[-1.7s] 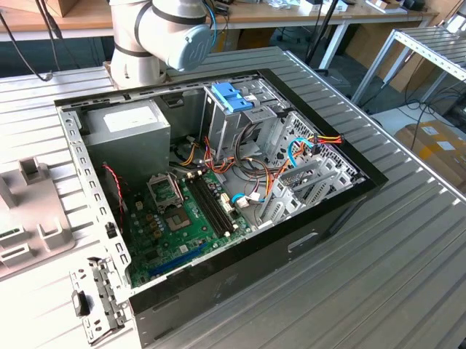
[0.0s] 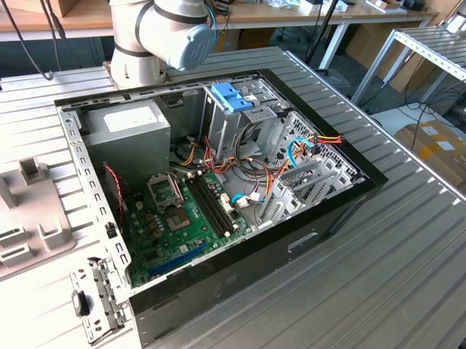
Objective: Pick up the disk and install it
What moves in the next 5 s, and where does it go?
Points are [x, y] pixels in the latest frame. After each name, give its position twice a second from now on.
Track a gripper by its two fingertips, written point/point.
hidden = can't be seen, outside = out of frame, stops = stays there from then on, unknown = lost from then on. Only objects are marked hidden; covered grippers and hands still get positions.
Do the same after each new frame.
hard disk in blue caddy: hidden [1, 74] [2, 70] [4, 64] [6, 54] [8, 44] [10, 41] [13, 40] [16, 38] [18, 37] [21, 36]

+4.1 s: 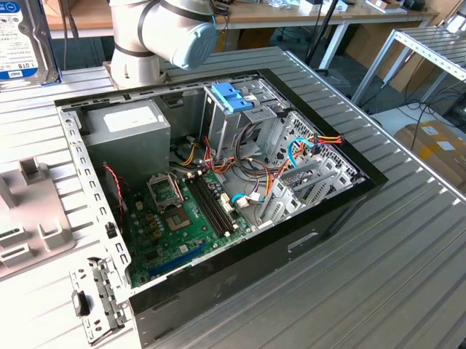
hard disk in blue caddy: [16, 38] [19, 37] [21, 36] [24, 35] [26, 35] [29, 34] [30, 34] [31, 34] stops
gripper: outside outside outside outside outside/[3, 24] [1, 13]/[6, 24] [3, 14]/[8, 25] [4, 14]/[9, 26] [6, 15]/[11, 26] stops

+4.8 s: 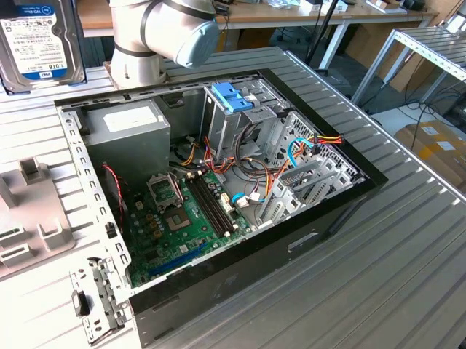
hard disk in blue caddy: [34, 35] [35, 35] [36, 36] [37, 36] [38, 36] [39, 37] [40, 37] [42, 37] [43, 38] stops
gripper: [8, 16]/[13, 27] [9, 16]/[14, 27] [11, 17]/[16, 28] [12, 17]/[18, 28] [14, 17]/[19, 29] [15, 18]/[21, 29] [17, 18]/[23, 30] [19, 19]/[25, 30] [20, 19]/[26, 31] stops

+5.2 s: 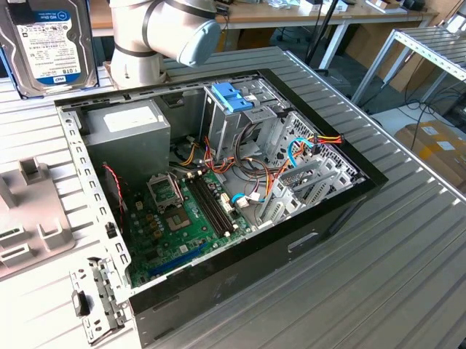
hard disk in blue caddy: [47, 39] [49, 40] [51, 41] [53, 43] [56, 44] [58, 46] [60, 47] [63, 49] [65, 50] [68, 51] [70, 53]
gripper: [23, 20]/[29, 32] [26, 21]/[32, 32] [29, 22]/[35, 33] [32, 24]/[38, 36] [35, 26]/[41, 38] [37, 28]/[44, 40] [40, 29]/[46, 41] [43, 31]/[50, 43] [45, 32]/[52, 44] [48, 33]/[55, 46] [50, 35]/[57, 47]

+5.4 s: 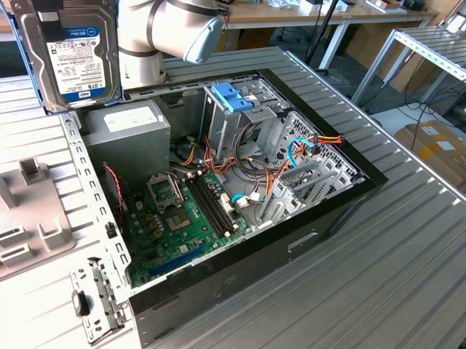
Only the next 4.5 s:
hard disk in blue caddy: [72, 54] [74, 55] [77, 57] [79, 57] [81, 59] [84, 61] [86, 62] [90, 64] [93, 67] [97, 69]
gripper: [52, 36]/[59, 48] [55, 37]/[62, 50] [57, 39]/[64, 51] [60, 40]/[67, 53] [62, 41]/[69, 54] [65, 43]/[72, 55] [68, 44]/[75, 57] [71, 46]/[78, 59] [74, 49]/[82, 62] [79, 52]/[87, 65]

